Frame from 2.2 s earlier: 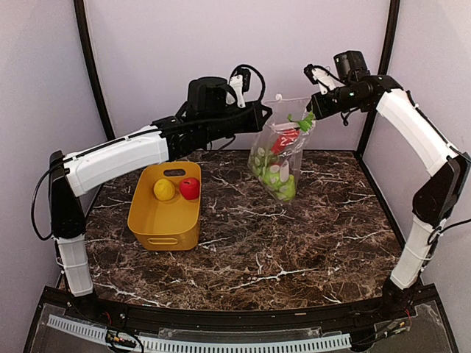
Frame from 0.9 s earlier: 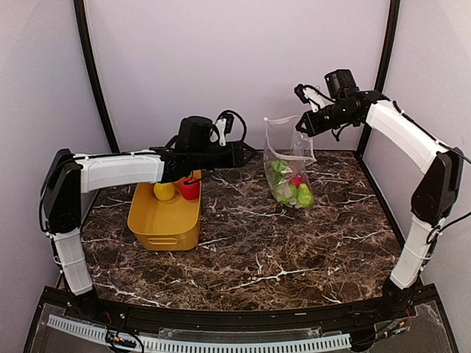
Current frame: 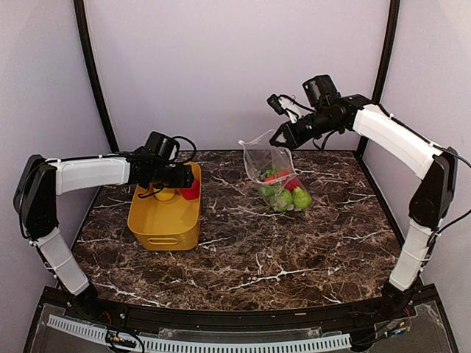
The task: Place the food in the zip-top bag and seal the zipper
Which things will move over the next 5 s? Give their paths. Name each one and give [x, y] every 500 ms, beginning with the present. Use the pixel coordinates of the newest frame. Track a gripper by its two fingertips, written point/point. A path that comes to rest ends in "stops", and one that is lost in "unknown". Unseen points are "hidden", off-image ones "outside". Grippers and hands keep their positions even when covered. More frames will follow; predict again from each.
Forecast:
red apple: [190, 188] [190, 188] [190, 188] [191, 178] [195, 153] [236, 154] [260, 155] [262, 167] [261, 178] stops
robot's left gripper: [172, 180]/[193, 179] [176, 185]/[197, 184] [180, 185]/[199, 184] [180, 184]/[197, 183] [177, 149]/[193, 148] [230, 146]/[244, 151] [253, 148]/[270, 149] [251, 160]/[270, 160] [247, 155]/[274, 154] [202, 131]/[233, 134] [147, 174]/[173, 171]

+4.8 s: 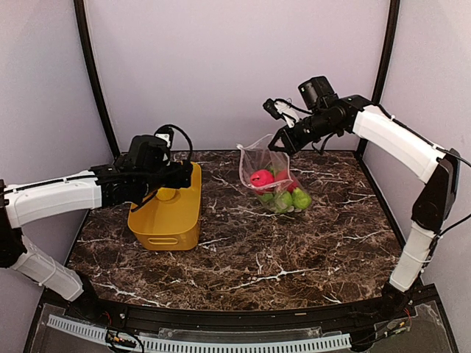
clear zip-top bag: [273, 176] [274, 177] [274, 178] [274, 178] [274, 178] [274, 178] [273, 178] [271, 178] [271, 180] [274, 191] [278, 204]
red apple: [262, 180] [262, 182] [263, 184] [263, 184] [263, 184] [263, 184] [259, 183] [254, 185] [251, 187] [258, 205] [273, 225]
yellow lemon: [164, 190] [164, 190] [165, 190] [167, 190] [184, 172] [207, 155] [263, 154] [276, 167] [271, 179] [283, 195] [296, 207]
orange carrot with green leaves: [277, 179] [278, 180] [278, 180] [278, 180] [278, 180] [278, 180] [272, 188] [268, 193] [266, 195] [264, 203] [267, 216]
robot's left gripper: [164, 165]/[192, 167] [155, 192]/[176, 191] [155, 188]/[179, 187] [157, 186]/[179, 186] [159, 186]/[178, 187] [197, 147]/[214, 154] [256, 150]/[270, 158] [266, 159]/[283, 166] [257, 154]/[284, 165] [205, 134]/[228, 154] [232, 188]/[241, 207]
robot's right gripper: [270, 148]/[270, 148] [270, 150]/[271, 150] [270, 151]/[271, 150] [270, 151]/[271, 151] [271, 151]/[271, 151] [270, 151]/[270, 151] [271, 143]/[271, 143] [273, 141]/[273, 141] [273, 144]/[273, 144] [274, 150]/[274, 149] [277, 161]/[277, 161]

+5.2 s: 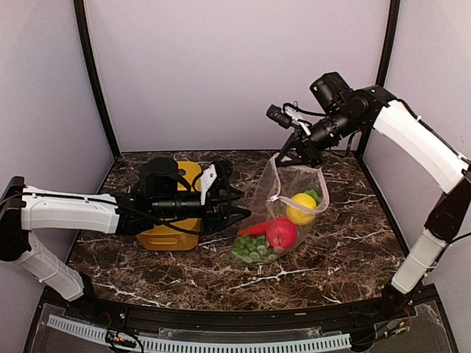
clear zip-top bag: [281, 210] [281, 210] [281, 210] [280, 210] [276, 208] [266, 201] [264, 202] [263, 200] [263, 199] [265, 199] [267, 202]
red apple: [281, 233] [277, 240] [277, 239] [277, 239] [273, 235] [261, 226] [259, 226] [256, 223] [252, 215] stops
yellow lemon: [301, 209] [298, 219] [298, 219] [297, 217] [292, 213] [279, 201] [277, 201] [273, 198] [269, 191] stops
orange carrot with green leaves: [271, 224] [271, 224] [271, 223] [270, 223] [269, 221] [264, 215] [263, 215] [263, 213] [268, 208] stops
robot's left gripper: [244, 195]/[250, 213] [263, 199]/[268, 215] [267, 194]/[272, 205] [269, 195]/[271, 199] [256, 190]/[256, 191] [235, 180]/[236, 181] [232, 185]/[232, 185] [226, 180]/[227, 181] [217, 174]/[217, 174] [222, 172]/[222, 173] [224, 174]/[225, 175]
robot's right gripper: [276, 164]/[276, 164] [275, 164]/[275, 164] [272, 165]/[272, 165] [270, 163]/[271, 163] [285, 160]/[286, 154] [312, 171]/[312, 162] [299, 166]/[299, 156] [296, 161]/[296, 161] [311, 155]/[311, 155] [310, 154]/[309, 143] [249, 161]/[245, 147]

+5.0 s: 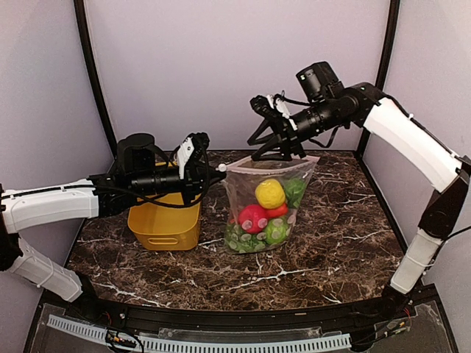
clear zip-top bag: [267, 201] [268, 202] [268, 204] [268, 204] [267, 204] [266, 204] [266, 204] [266, 205] [269, 200] [268, 173] [259, 166]
red apple: [252, 218] [253, 220] [254, 221] [254, 221] [253, 219] [253, 219] [254, 220] [255, 221] [255, 214] [253, 175] [244, 167]
yellow lemon: [270, 193] [270, 195] [271, 196] [271, 196] [270, 194] [270, 194] [270, 194] [268, 194] [268, 190] [270, 170] [265, 171]
orange carrot with green leaves: [269, 211] [270, 212] [271, 213] [271, 213] [270, 211] [270, 211] [270, 211] [271, 212] [273, 209] [270, 184] [257, 169]
robot's left gripper: [225, 174]/[225, 175] [224, 176]/[224, 177] [224, 178]/[224, 178] [224, 178]/[224, 178] [223, 175]/[223, 175] [222, 173]/[222, 174] [223, 174]/[223, 175] [223, 175]/[223, 176] [225, 172]/[225, 172] [253, 117]/[253, 117] [235, 168]/[236, 169]
robot's right gripper: [253, 158]/[250, 144] [225, 177]/[222, 165] [224, 176]/[223, 170] [225, 174]/[225, 172] [246, 169]/[245, 166] [279, 164]/[279, 162] [306, 165]/[306, 163] [316, 165]/[316, 163] [322, 168]/[324, 157] [331, 120]/[335, 113] [329, 138]/[332, 132]

